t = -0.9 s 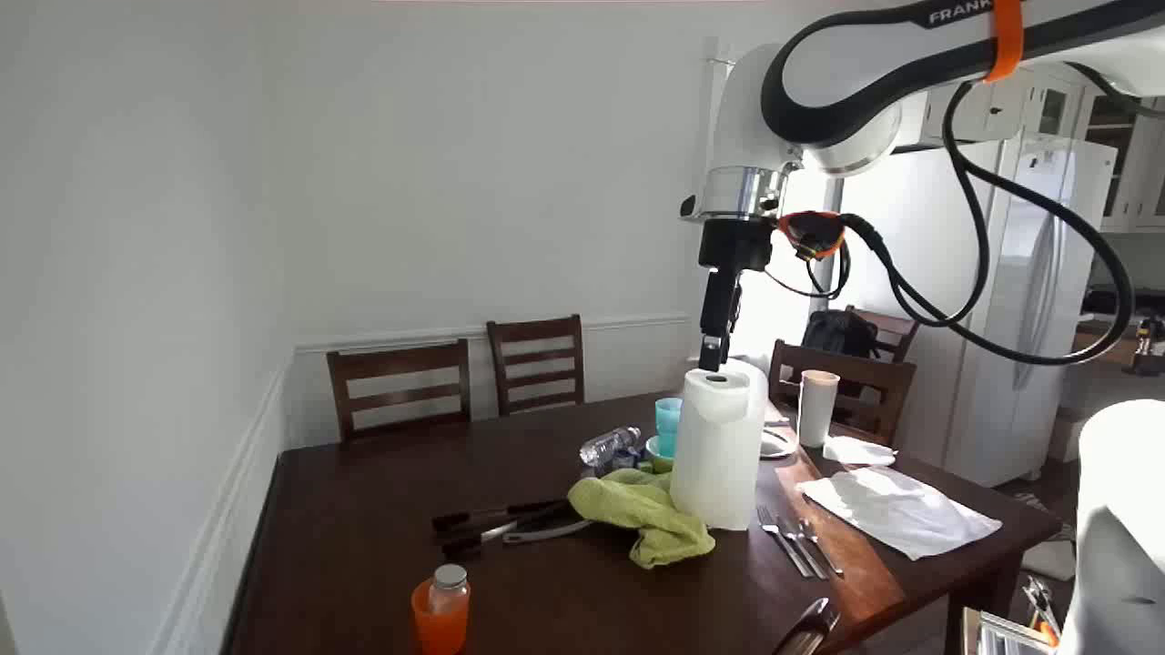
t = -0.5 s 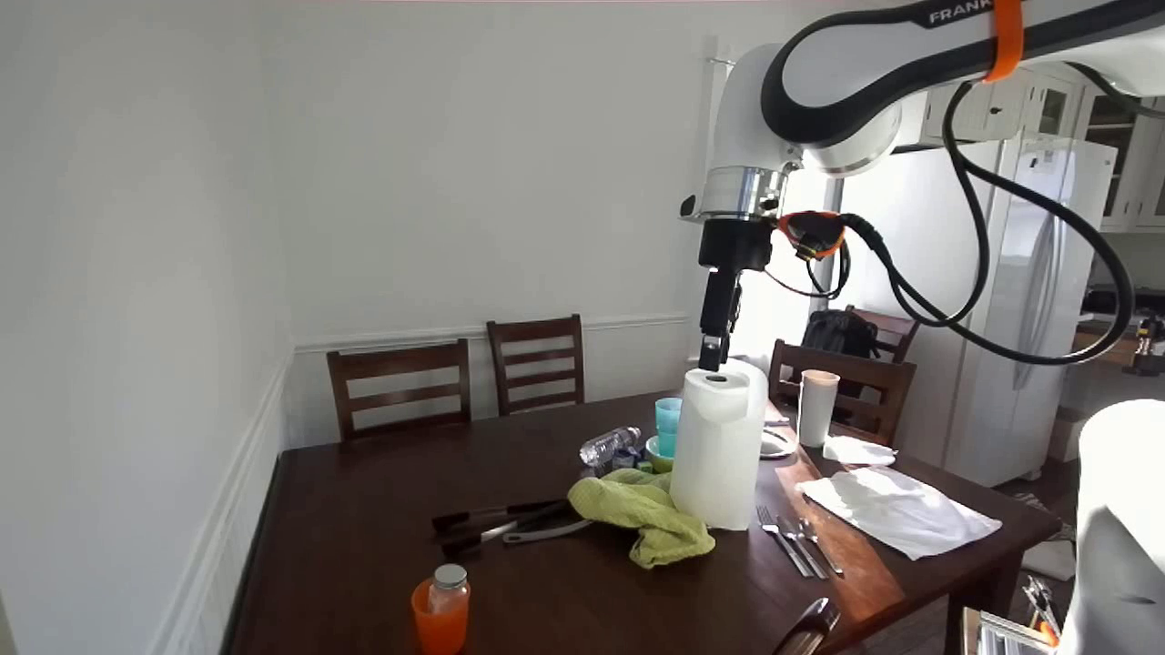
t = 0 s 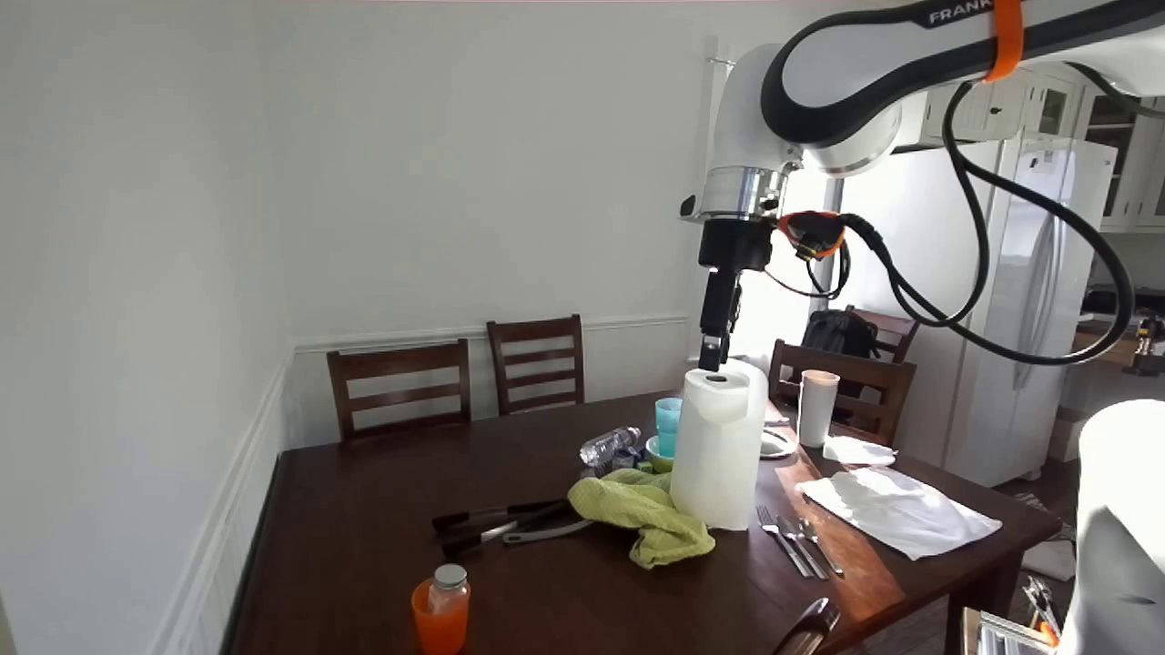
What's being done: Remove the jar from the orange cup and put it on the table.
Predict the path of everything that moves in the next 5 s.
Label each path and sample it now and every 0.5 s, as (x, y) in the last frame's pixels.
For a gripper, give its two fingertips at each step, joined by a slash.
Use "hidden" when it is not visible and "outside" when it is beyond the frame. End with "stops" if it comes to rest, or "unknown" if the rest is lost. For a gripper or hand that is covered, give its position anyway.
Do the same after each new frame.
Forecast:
gripper: (718, 361)/(708, 368) (704, 398)/(695, 410) (624, 510)/(609, 548) (622, 505)/(607, 542) (606, 502)/(589, 540) (525, 503)/(493, 536) (488, 521)/(449, 551) (481, 534)/(438, 562) (477, 548)/(431, 574) (469, 567)/(435, 585) (463, 574)/(437, 587)

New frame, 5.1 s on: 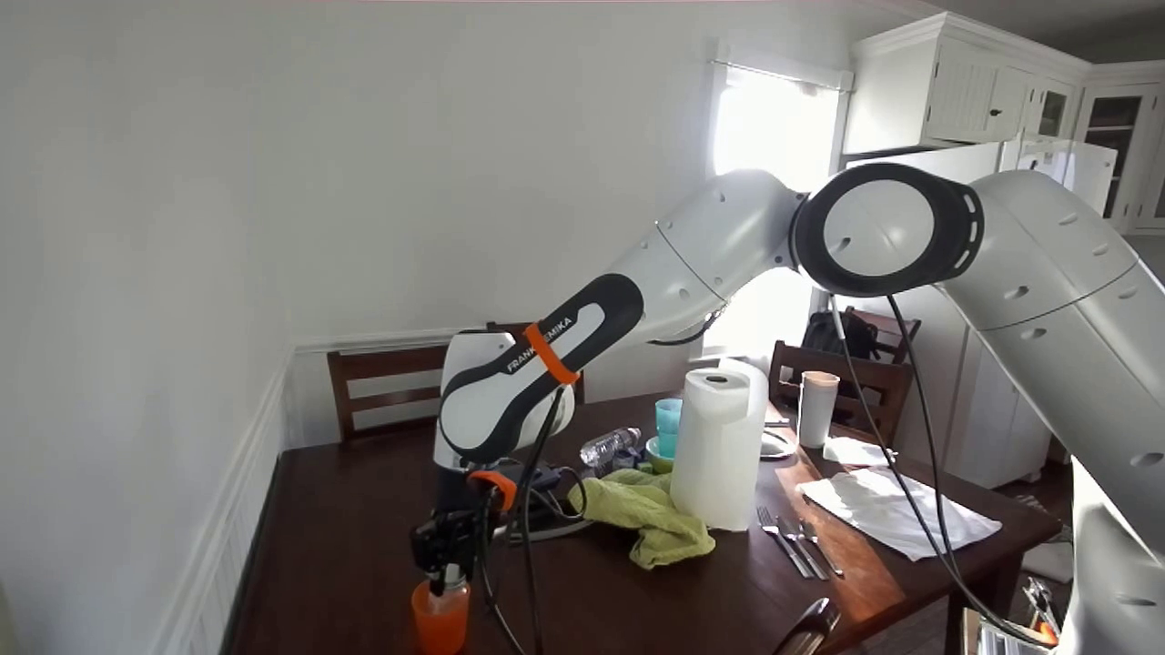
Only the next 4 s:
glass spice jar with silver lid: (448, 608) (436, 594) (436, 539) (478, 504) (507, 535) (513, 555) (513, 564) stops
gripper: (463, 574)/(437, 587) (453, 563)/(428, 575) (448, 510)/(421, 520) (497, 462)/(471, 468) (524, 507)/(500, 516) (531, 531)/(506, 541) (529, 538)/(506, 548) (525, 530)/(492, 546) (527, 476)/(486, 503)

